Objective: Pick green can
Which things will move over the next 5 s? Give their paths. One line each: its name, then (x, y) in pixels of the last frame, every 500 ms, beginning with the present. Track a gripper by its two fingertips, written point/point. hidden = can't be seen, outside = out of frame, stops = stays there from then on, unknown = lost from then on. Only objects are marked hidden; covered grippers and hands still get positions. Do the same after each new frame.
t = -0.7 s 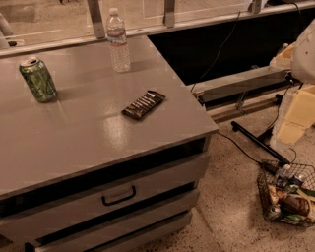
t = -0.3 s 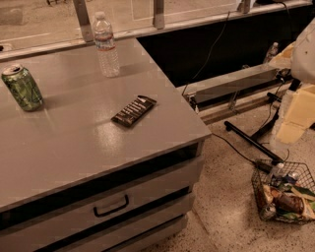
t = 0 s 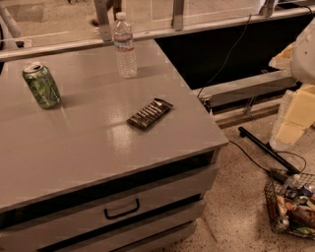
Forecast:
white robot gripper with yellow fingers: (278, 145)/(271, 64) (278, 145)/(271, 64) (278, 145)/(271, 64) (278, 145)/(271, 64) (264, 133)/(271, 60) (240, 114)/(268, 54) (212, 96)/(257, 48) (181, 94)/(227, 50) (155, 91)/(197, 52) (145, 93)/(186, 56) (133, 98)/(172, 62)

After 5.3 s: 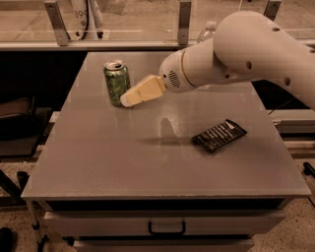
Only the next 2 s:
white robot gripper with yellow fingers: (125, 101)/(162, 66) (119, 101)/(153, 67) (112, 102)/(145, 68) (104, 97)/(136, 65) (96, 93)/(127, 62)

